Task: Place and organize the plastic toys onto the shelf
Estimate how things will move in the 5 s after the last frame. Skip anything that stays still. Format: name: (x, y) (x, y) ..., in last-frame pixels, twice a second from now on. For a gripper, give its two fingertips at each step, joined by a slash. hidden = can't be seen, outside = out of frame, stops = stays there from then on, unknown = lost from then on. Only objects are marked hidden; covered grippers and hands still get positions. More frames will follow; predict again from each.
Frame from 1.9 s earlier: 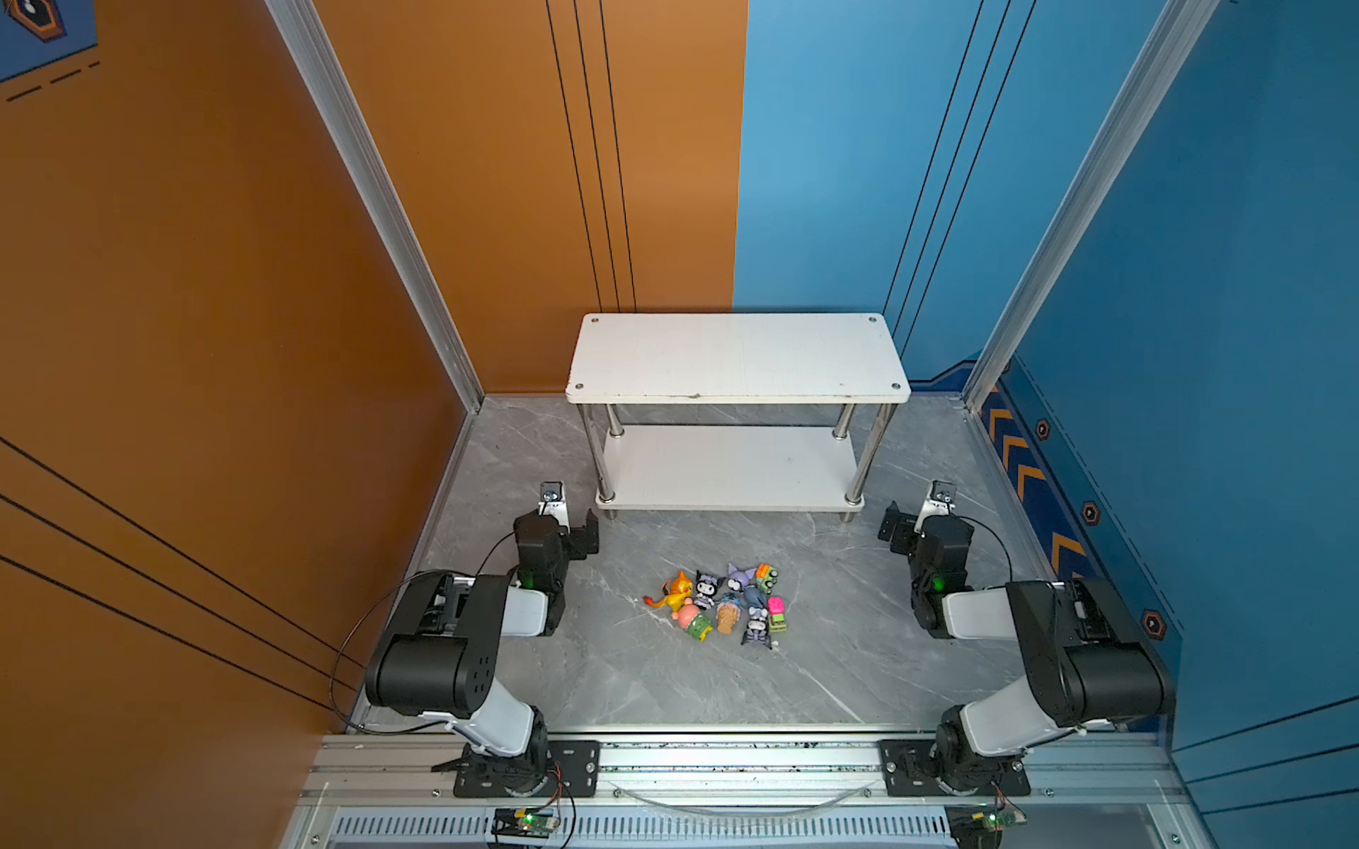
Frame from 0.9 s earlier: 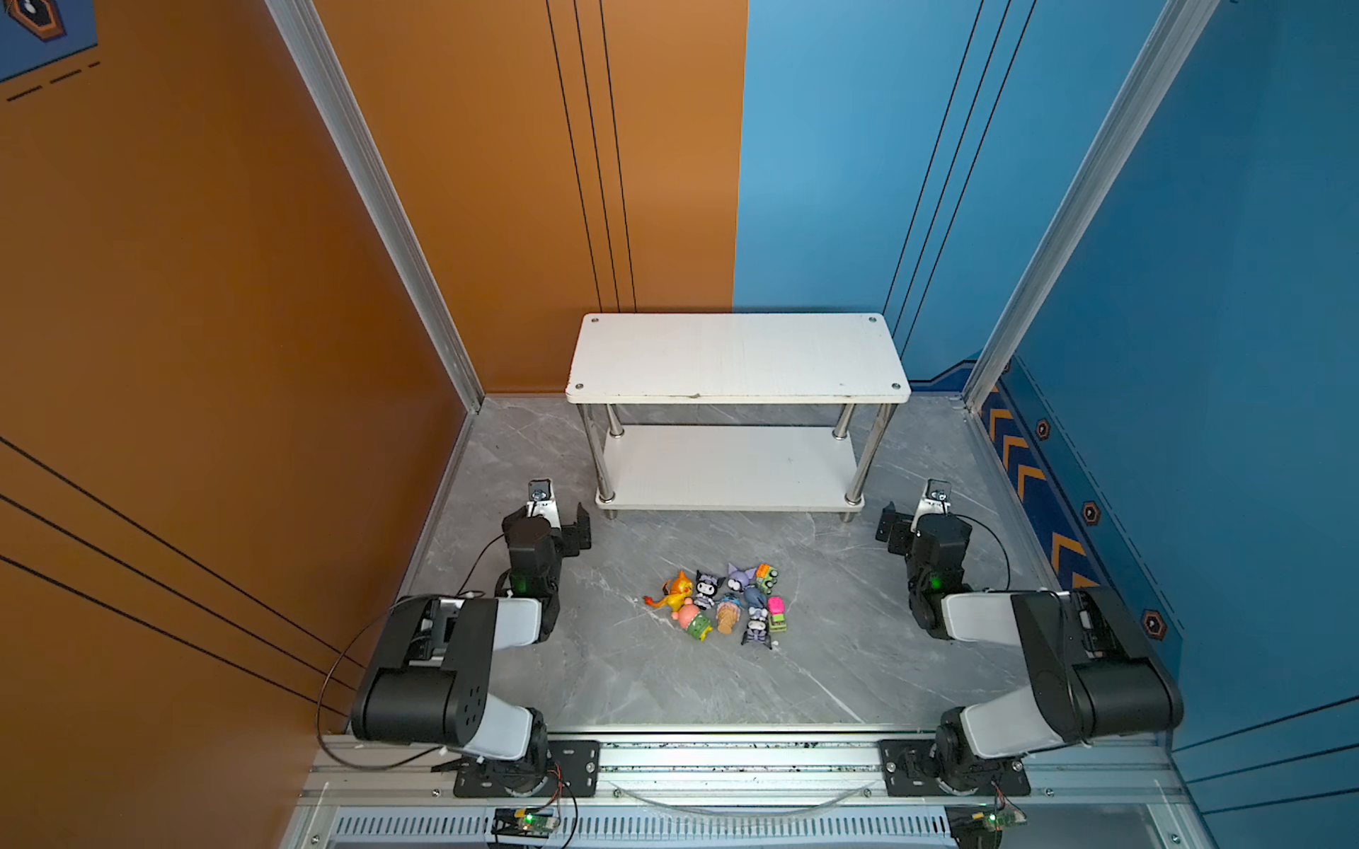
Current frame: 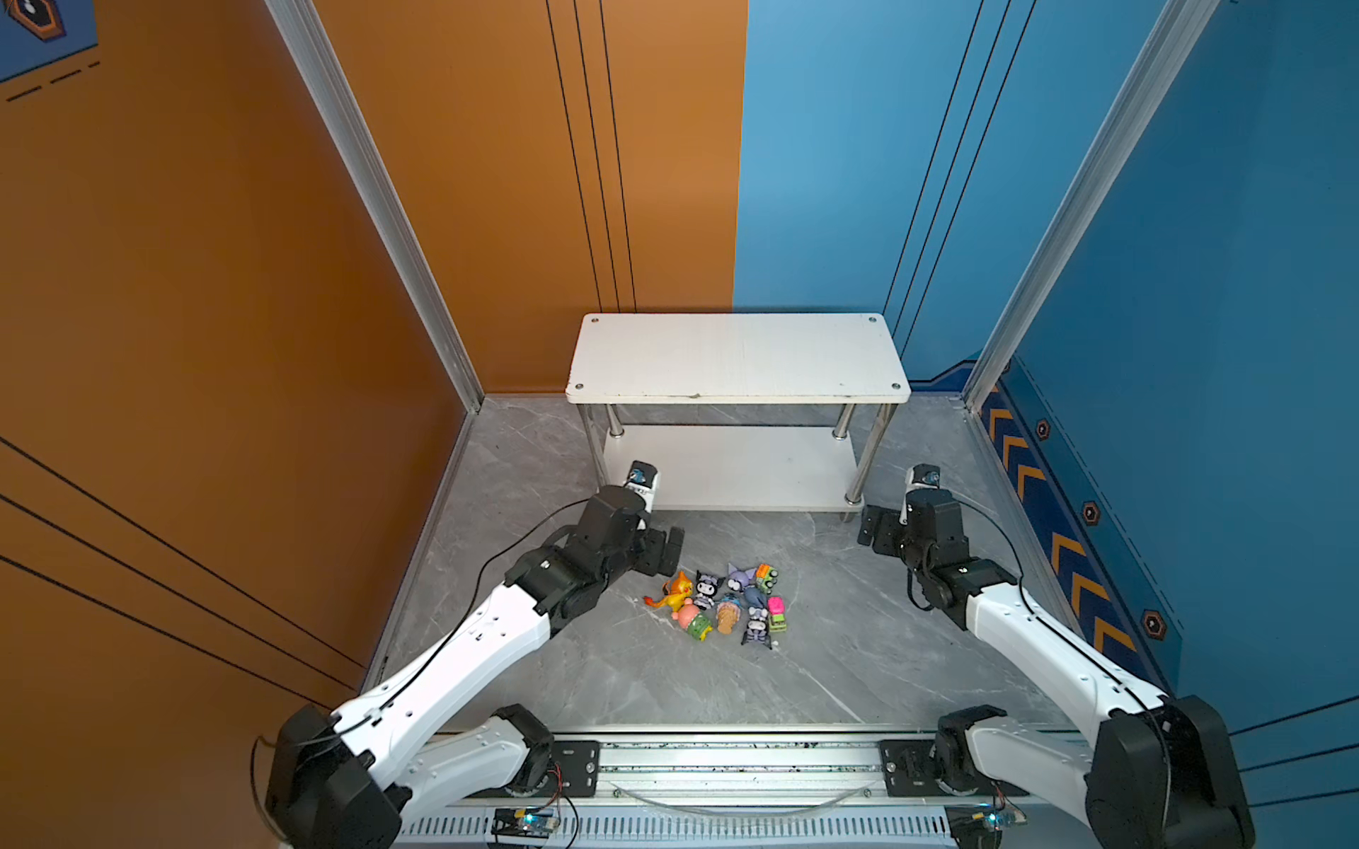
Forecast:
orange fox toy: (673, 590) (673, 590) (673, 591) (673, 592) (672, 577) (680, 534) (684, 489) (672, 460) (656, 410) (639, 346) (631, 331)
robot's left gripper: (625, 514)/(680, 531) (662, 559)/(699, 584) (668, 575)/(692, 593) (673, 585)/(690, 598) (673, 584)/(689, 595) (679, 518)/(697, 528) (681, 469)/(699, 480) (666, 484)/(686, 498) (650, 405)/(673, 420) (637, 334)/(658, 346) (628, 334)/(648, 346)

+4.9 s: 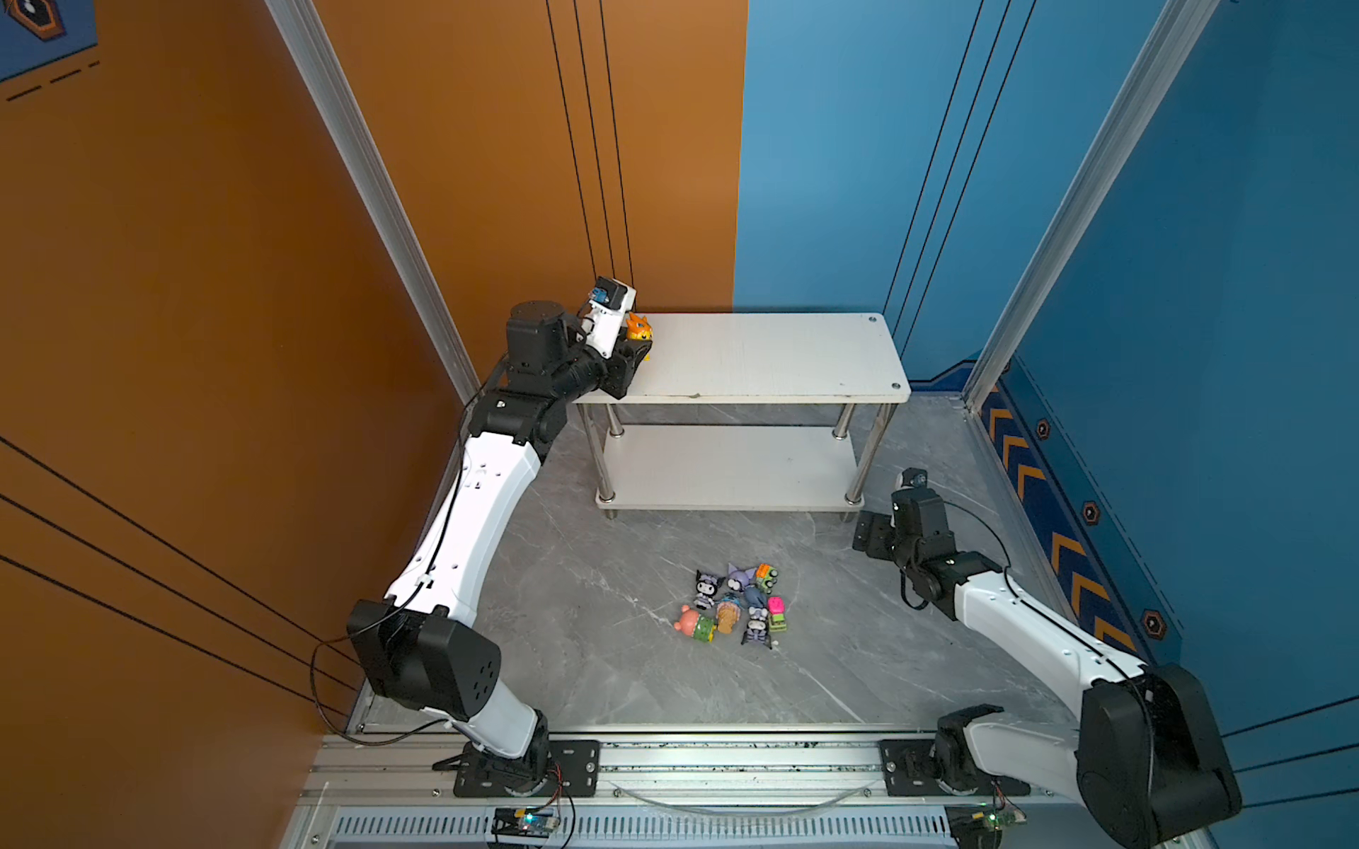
robot's left gripper: (630, 333)/(649, 344) (617, 331)/(636, 342) (618, 331)/(641, 345) (619, 341)/(644, 355) (605, 328)/(654, 356) (558, 345)/(616, 370) (632, 448)/(686, 484) (646, 548)/(695, 567) (688, 564)/(727, 580) (689, 581)/(719, 597) (688, 588)/(714, 601)
robot's right gripper: (860, 521)/(910, 530) (860, 522)/(910, 531) (861, 522)/(910, 531) (861, 522)/(910, 531) (861, 522)/(910, 531) (861, 521)/(911, 530) (838, 532)/(888, 534) (827, 539)/(876, 539) (835, 541)/(885, 543) stops

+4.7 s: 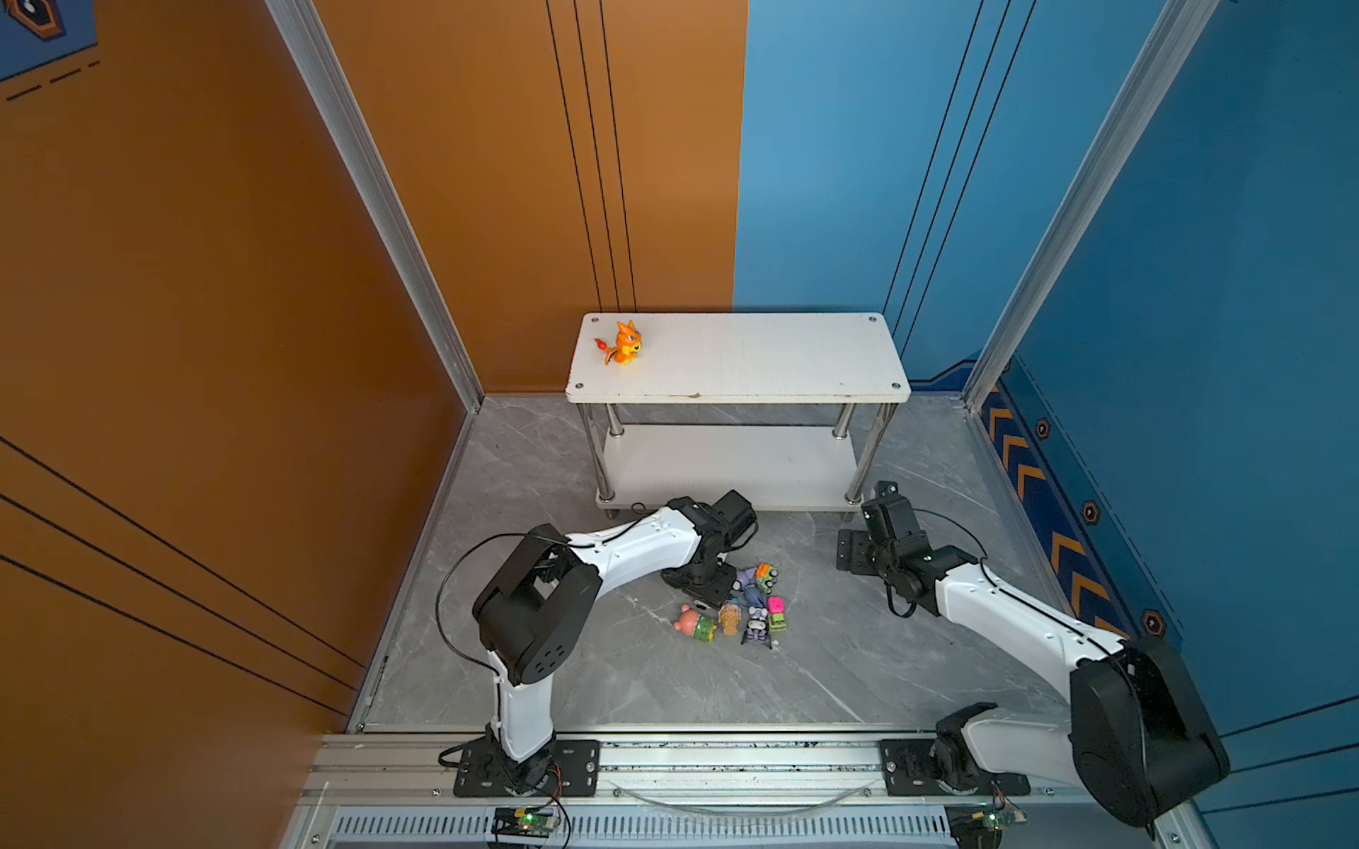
black and white figurine: (705, 592) (704, 590) (703, 588) (703, 588) (703, 588) (703, 588) (703, 588) (703, 588) hidden hidden (671, 471)
robot's left gripper: (689, 586)/(718, 601) (694, 579)/(719, 592) (698, 585)/(716, 595) (696, 581)/(719, 594) (695, 578)/(718, 591) (691, 577)/(716, 592) (693, 581)/(714, 594) (695, 582)/(712, 593) (667, 508)/(687, 515) (658, 484)/(679, 489) (663, 470)/(682, 473)

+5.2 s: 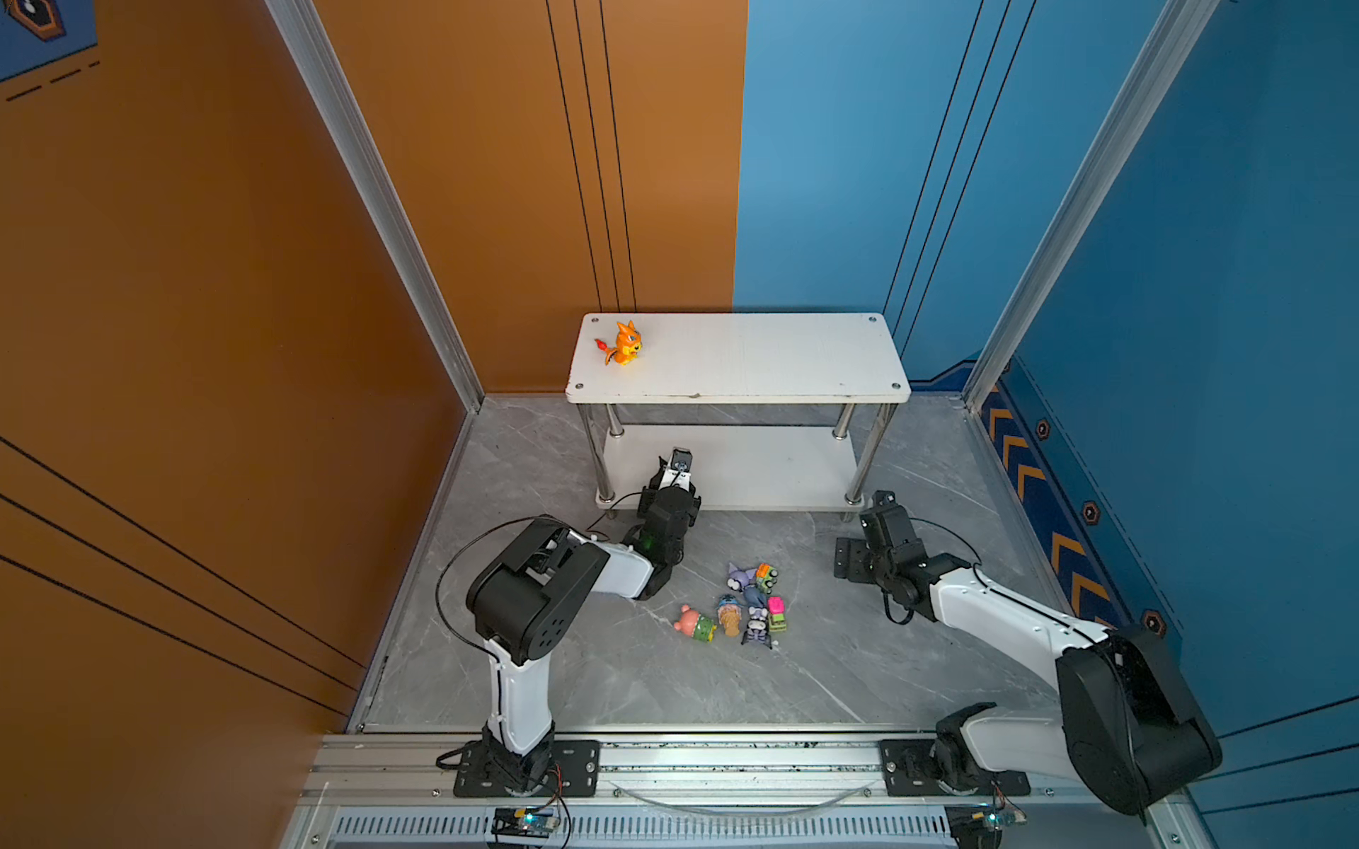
robot's left gripper: (662, 471)/(681, 475) (647, 463)/(668, 466) (645, 457)/(679, 463) (643, 438)/(696, 448) (650, 492)/(703, 512) (564, 544)/(623, 548) (550, 565)/(608, 564) stops
robot's right gripper: (840, 553)/(889, 557) (841, 552)/(890, 557) (841, 553)/(890, 558) (841, 553)/(890, 558) (822, 551)/(871, 552) (720, 507)/(764, 502) (651, 469)/(691, 466) (638, 460)/(677, 458) (645, 463)/(676, 460) (655, 459)/(671, 457) (689, 488)/(705, 484)

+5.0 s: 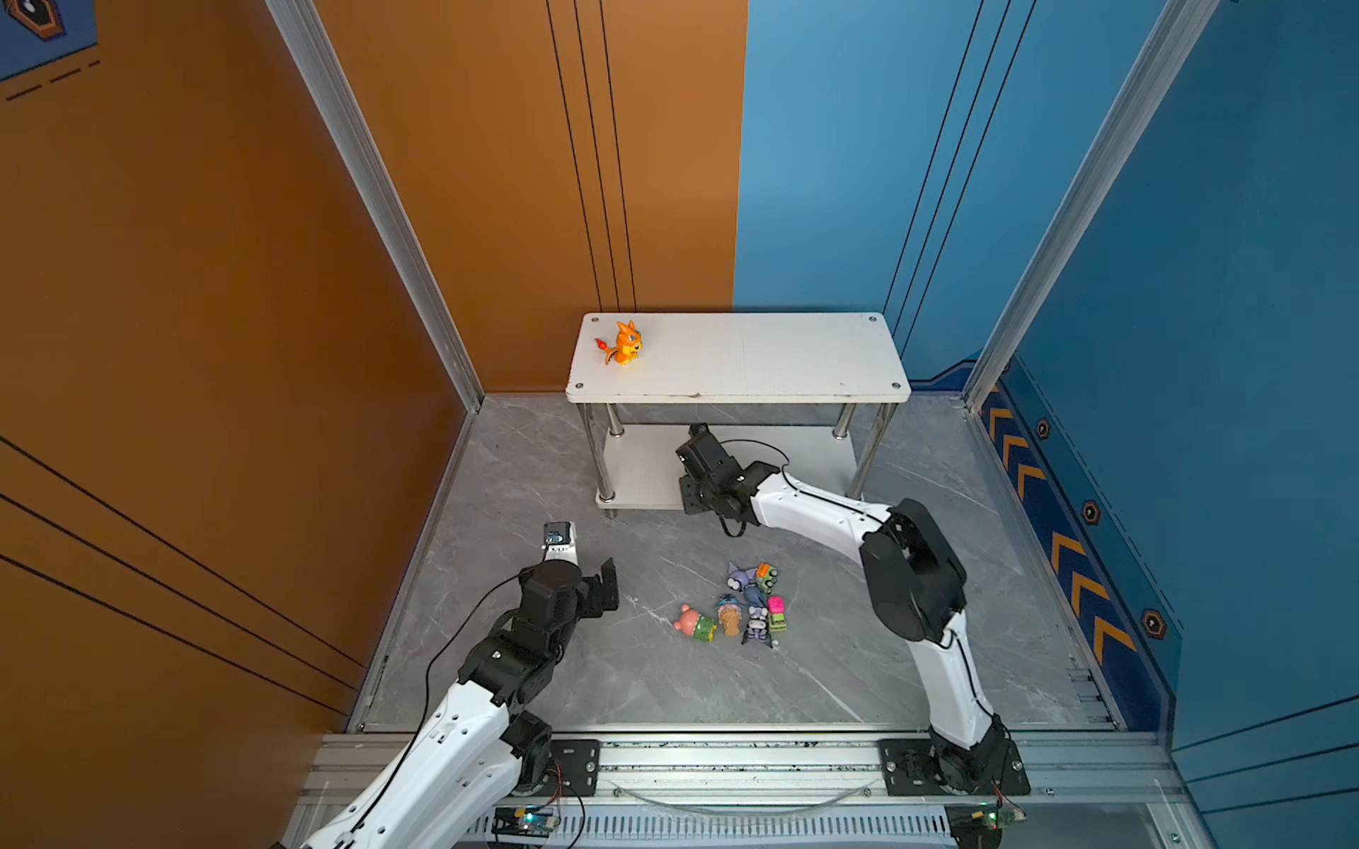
black and white figurine: hidden hidden hidden hidden (847, 633) (849, 630) (838, 614) (759, 533) (688, 490) (642, 461) (638, 453)
robot's left gripper: (554, 564)/(611, 563) (565, 562)/(620, 562) (577, 552)/(632, 553) stops
robot's right gripper: (689, 488)/(705, 484) (811, 564)/(829, 562) (837, 632)/(855, 631) (829, 648)/(862, 647) (831, 635)/(866, 638) (833, 629)/(861, 631) (835, 624)/(856, 624) (750, 530)/(768, 525) (660, 478)/(677, 470) (637, 466)/(652, 458) (628, 459)/(642, 450)

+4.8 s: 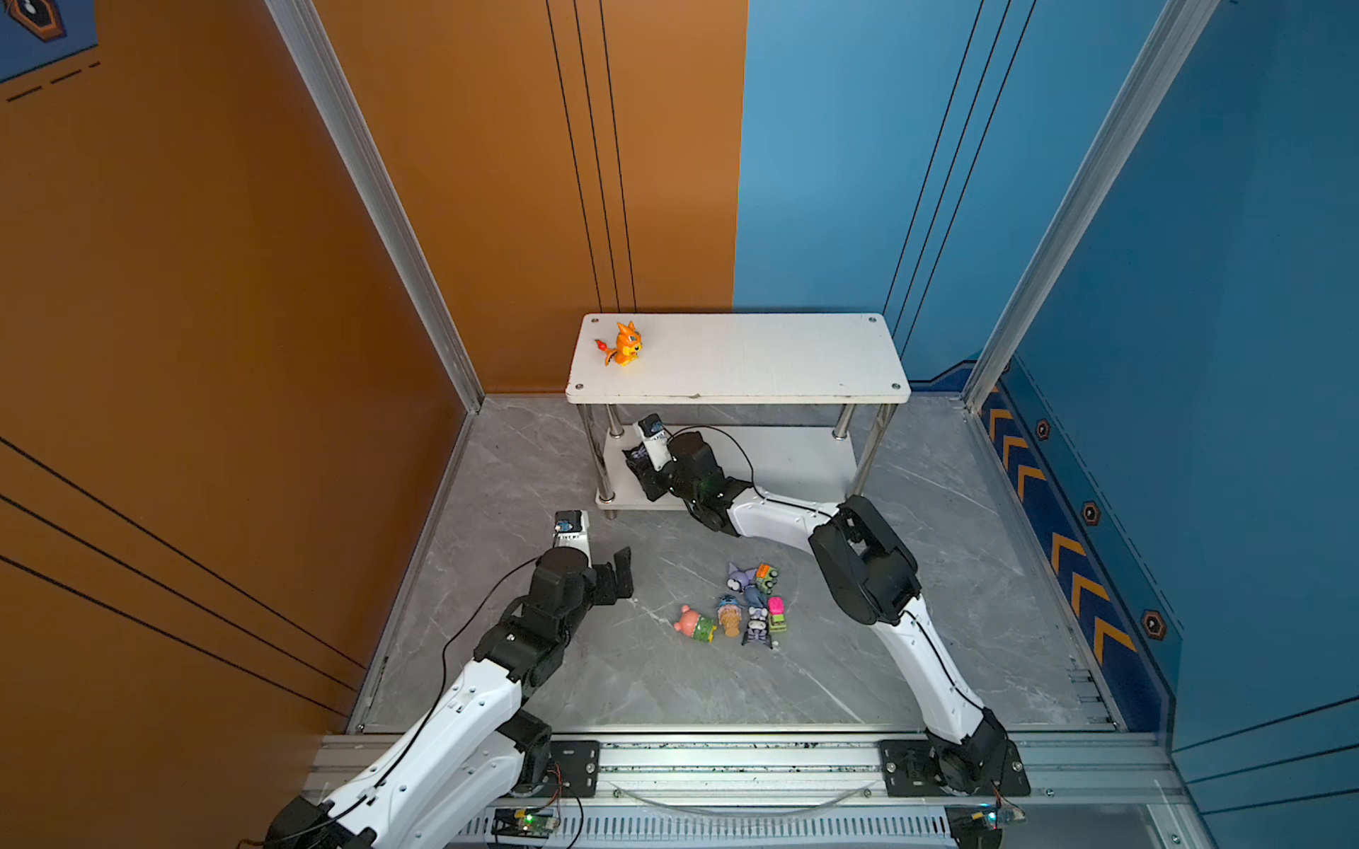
robot's right gripper: (630, 460)/(644, 451) (631, 457)/(645, 448) (634, 461)/(650, 451) (638, 472)/(660, 458) (657, 478)/(682, 462) (702, 531)/(728, 516) (731, 575)/(760, 563) (732, 603)/(760, 587) (730, 574)/(760, 561) (723, 585)/(752, 573) (721, 581)/(745, 572)

